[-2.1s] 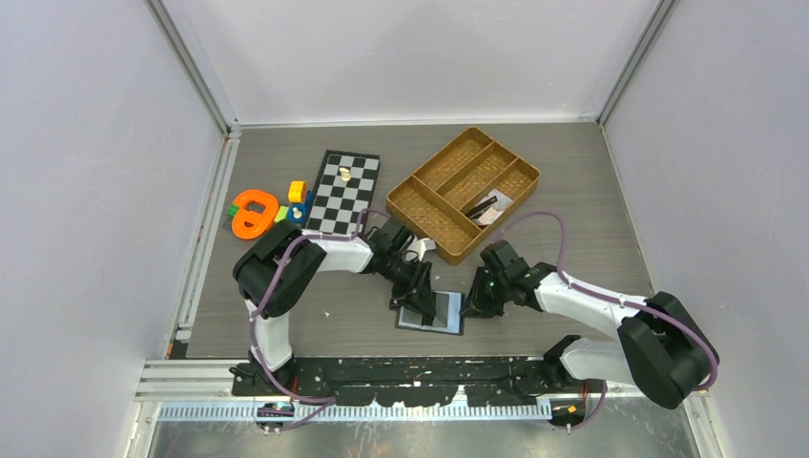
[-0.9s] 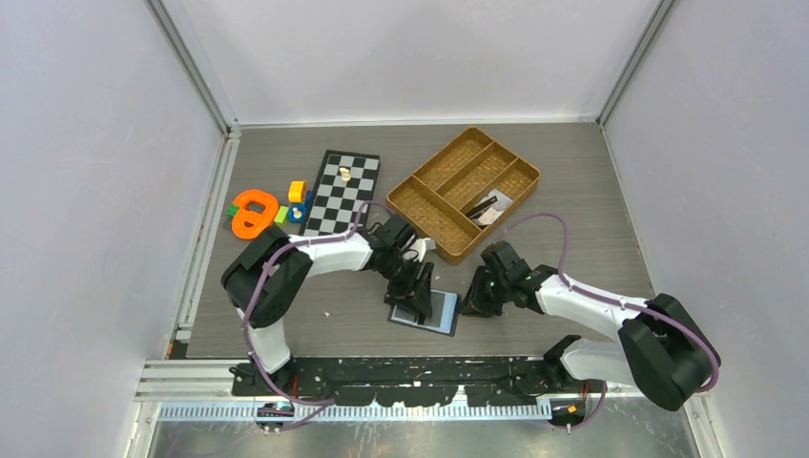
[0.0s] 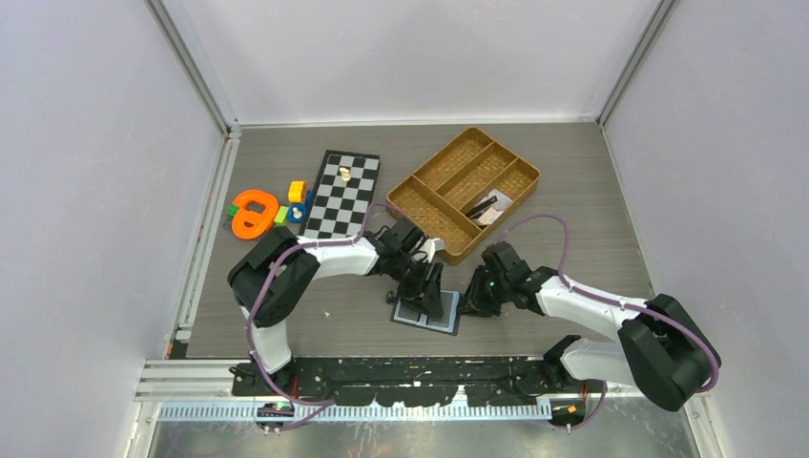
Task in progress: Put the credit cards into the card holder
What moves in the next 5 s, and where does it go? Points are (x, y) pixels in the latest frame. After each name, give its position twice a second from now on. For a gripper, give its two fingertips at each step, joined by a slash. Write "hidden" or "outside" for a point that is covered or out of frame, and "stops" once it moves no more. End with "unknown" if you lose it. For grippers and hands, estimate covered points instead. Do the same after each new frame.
robot's left gripper: (431, 314)/(442, 314) (431, 308)/(444, 310) (398, 285)/(419, 290) (389, 291)/(406, 295) (389, 298)/(400, 301) (392, 299)/(395, 300) (393, 300)/(395, 301) stops
robot's right gripper: (457, 309)/(461, 311) (463, 309)/(470, 312) (455, 300)/(462, 304) (447, 304)/(453, 307) (447, 306)/(453, 310) (451, 309)/(457, 312) (448, 309)/(454, 312) (443, 306)/(448, 309) (441, 304)/(446, 307) (434, 301)/(441, 305) (426, 297)/(433, 301)

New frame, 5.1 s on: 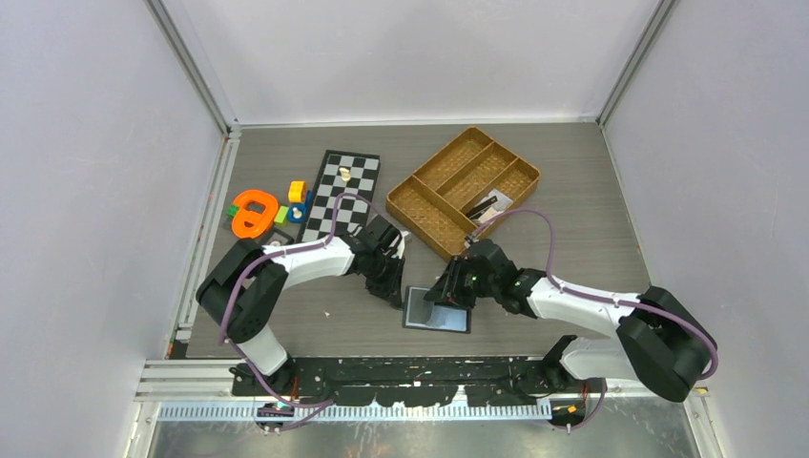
black credit card: (482, 206) (482, 206) hidden (482, 206) (482, 206) (482, 206) (482, 205) (484, 196) (484, 185) (440, 225) (421, 244)
robot's left gripper: (398, 303)/(400, 303) (399, 302)/(401, 303) (376, 289)/(399, 294) (404, 218)/(428, 223) (397, 224)/(420, 228) (386, 224)/(409, 227) (382, 223)/(405, 225) (377, 225)/(400, 227) (371, 215)/(395, 218) (396, 212)/(411, 219) (409, 243)/(412, 246)
robot's right gripper: (426, 298)/(433, 301) (416, 297)/(426, 301) (433, 255)/(459, 260) (507, 209)/(531, 222) (495, 190)/(508, 198) (492, 193)/(502, 198) (492, 195)/(494, 197) (491, 192)/(491, 192) (499, 167)/(499, 167) (446, 210)/(446, 210) (430, 222)/(430, 222)

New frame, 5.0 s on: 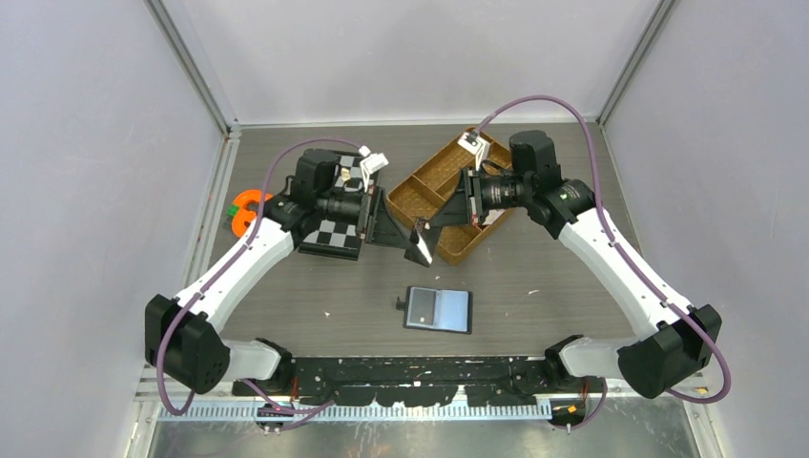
black credit card: (421, 244) (421, 243) (422, 240) (424, 237) (429, 252) (436, 282) (443, 312) stops
robot's left gripper: (407, 240)/(411, 244) (416, 254)/(417, 254) (417, 236)/(417, 236) (416, 237)/(417, 238) (398, 262)/(412, 263) (392, 291)/(411, 293) (387, 298)/(406, 300) (391, 302)/(401, 303) stops
robot's right gripper: (431, 222)/(431, 222) (427, 223)/(433, 220) (429, 231)/(436, 230) (424, 223)/(424, 223) (448, 279)/(448, 279) (449, 308)/(449, 308) stops

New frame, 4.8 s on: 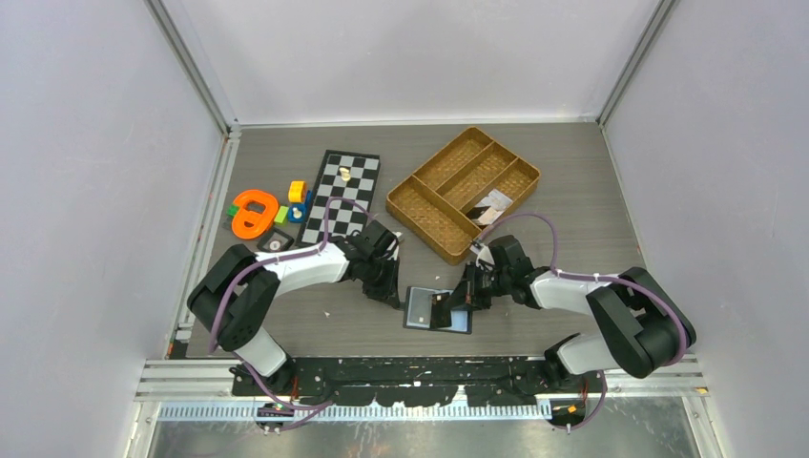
black credit card: (441, 310) (441, 310) (441, 308) (440, 306) (441, 306) (446, 308) (446, 309) (443, 310) (437, 309) (427, 307) (418, 304)
robot's right gripper: (445, 307)/(445, 307) (445, 306)/(445, 306) (445, 304)/(445, 304) (443, 303)/(443, 303) (442, 303)/(444, 303) (448, 302)/(458, 305) (446, 307)/(454, 309) (441, 308)/(448, 310) (432, 308)/(439, 310) (429, 306)/(434, 307) (424, 303)/(432, 305)

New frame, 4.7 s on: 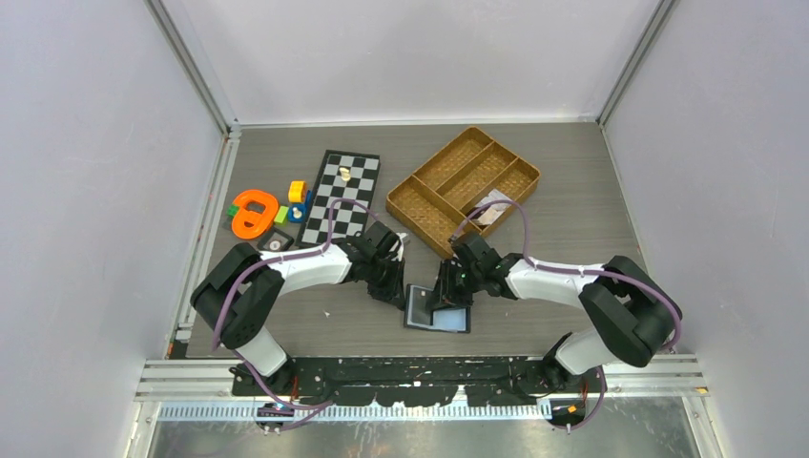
open black and blue card holder: (437, 309) (430, 305) (422, 301) stops
black credit card: (423, 306) (415, 303) (407, 299) stops
robot's left gripper: (402, 305)/(404, 305) (400, 302)/(401, 302) (380, 293)/(381, 293) (366, 272)/(391, 275) (407, 216)/(432, 221) (471, 208)/(493, 216) (479, 210)/(500, 223) (479, 215)/(499, 229) (480, 219)/(501, 233) (485, 220)/(502, 232) (487, 221)/(502, 232)
robot's right gripper: (427, 307)/(433, 308) (425, 293)/(438, 296) (475, 222)/(494, 228) (490, 208)/(514, 217) (509, 200)/(533, 212) (537, 199)/(562, 217) (540, 201)/(563, 220) stops

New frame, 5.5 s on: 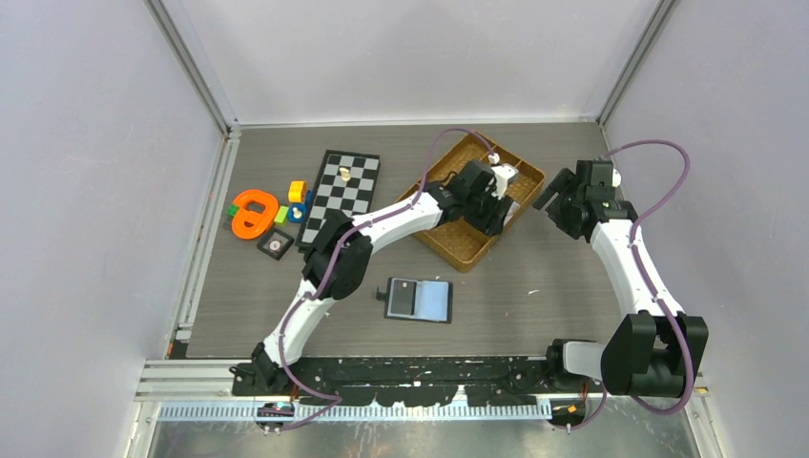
black credit card: hidden hidden hidden (488, 219) (475, 215) (442, 245) (437, 252) (432, 249) (427, 246) (412, 285) (408, 293)
robot's left gripper: (489, 222)/(503, 232) (492, 223)/(504, 231) (494, 224)/(501, 229) (486, 214)/(487, 215) (468, 208)/(469, 209) (432, 244)/(432, 244) (424, 252)/(425, 253) (424, 250)/(430, 252) (428, 248)/(428, 248) (408, 290)/(408, 290) (405, 301)/(405, 301)
robot's right gripper: (536, 205)/(559, 224) (536, 205)/(559, 224) (536, 205)/(558, 224) (536, 205)/(558, 224) (504, 192)/(524, 206) (440, 231)/(450, 232) (435, 249)/(435, 249) (438, 238)/(438, 238) (440, 231)/(442, 231) (450, 274)/(463, 278) (448, 285)/(461, 290)

